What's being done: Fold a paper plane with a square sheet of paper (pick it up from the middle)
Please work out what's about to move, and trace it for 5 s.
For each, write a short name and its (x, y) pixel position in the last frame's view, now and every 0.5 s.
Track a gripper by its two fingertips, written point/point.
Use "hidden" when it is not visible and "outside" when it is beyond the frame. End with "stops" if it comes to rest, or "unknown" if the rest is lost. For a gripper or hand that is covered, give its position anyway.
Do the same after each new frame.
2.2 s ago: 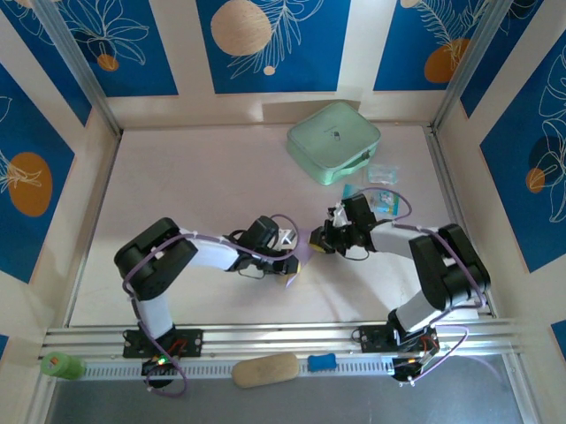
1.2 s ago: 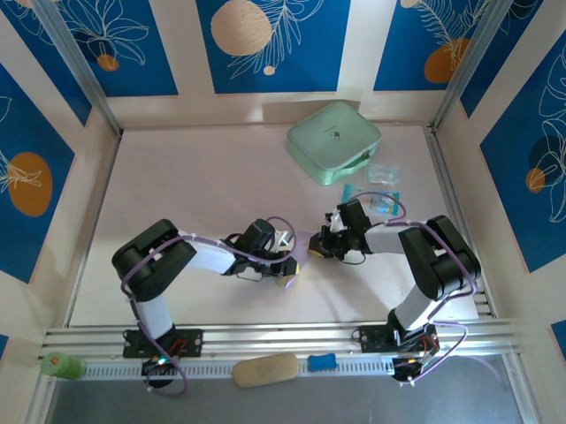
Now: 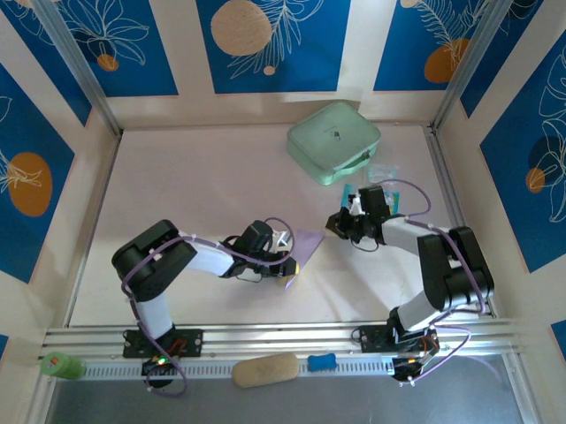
robot's left gripper: (297, 272)/(297, 272) (297, 272)/(297, 272) (294, 275)/(294, 275) (306, 268)/(306, 268) (298, 278)/(298, 278) (289, 284)/(289, 284) (277, 291)/(277, 291) (296, 274)/(296, 274) (284, 285)/(284, 285) (284, 280)/(284, 280) (298, 266)/(298, 266)
robot's right gripper: (327, 226)/(328, 227) (306, 244)/(306, 244) (307, 252)/(307, 252) stops

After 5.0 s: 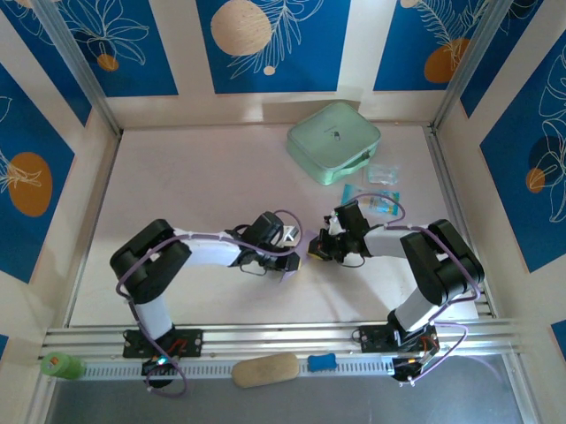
robot's left gripper: (298, 266)/(298, 266) (295, 273)/(295, 273) (295, 274)/(295, 274) (295, 274)/(295, 274) (295, 274)/(295, 274) (295, 274)/(295, 274) (293, 269)/(296, 268) (277, 268)/(284, 267) (284, 268)/(291, 267) (287, 269)/(293, 269) (292, 268)/(297, 268)
robot's right gripper: (309, 252)/(309, 252) (306, 248)/(308, 249) (311, 249)/(312, 249) (327, 232)/(328, 232) (310, 240)/(310, 240) (305, 249)/(305, 249) (308, 251)/(308, 251) (310, 252)/(314, 254) (309, 265)/(313, 267) (307, 270)/(308, 271) (305, 271)/(306, 272)

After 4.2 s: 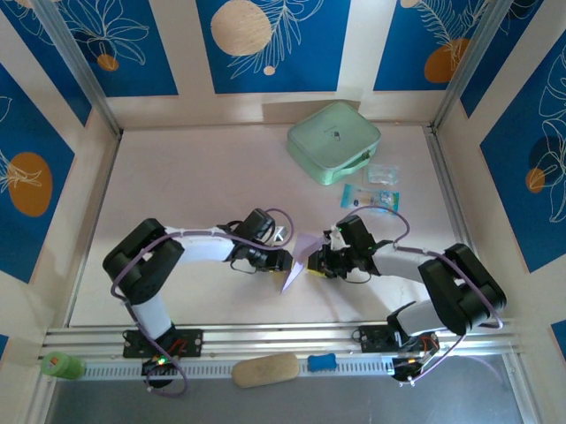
purple paper plane: (301, 255) (301, 256) (301, 257) (289, 254) (269, 248) (261, 247) stops
robot's left gripper: (284, 269)/(291, 269) (289, 269)/(295, 269) (295, 270)/(299, 270) (292, 268)/(292, 268) (262, 249)/(262, 249) (257, 259)/(257, 259) (256, 260)/(258, 261) (258, 256)/(261, 256) (258, 259)/(262, 259) stops

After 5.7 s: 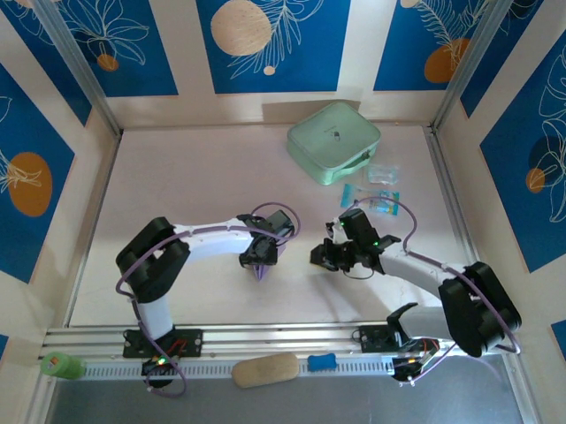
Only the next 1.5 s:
robot's left gripper: (253, 259)/(267, 259) (252, 250)/(267, 249) (174, 214)/(206, 211) (161, 211)/(191, 212)
robot's right gripper: (311, 260)/(313, 261) (327, 239)/(333, 241) (363, 215)/(387, 217) (358, 202)/(385, 201)

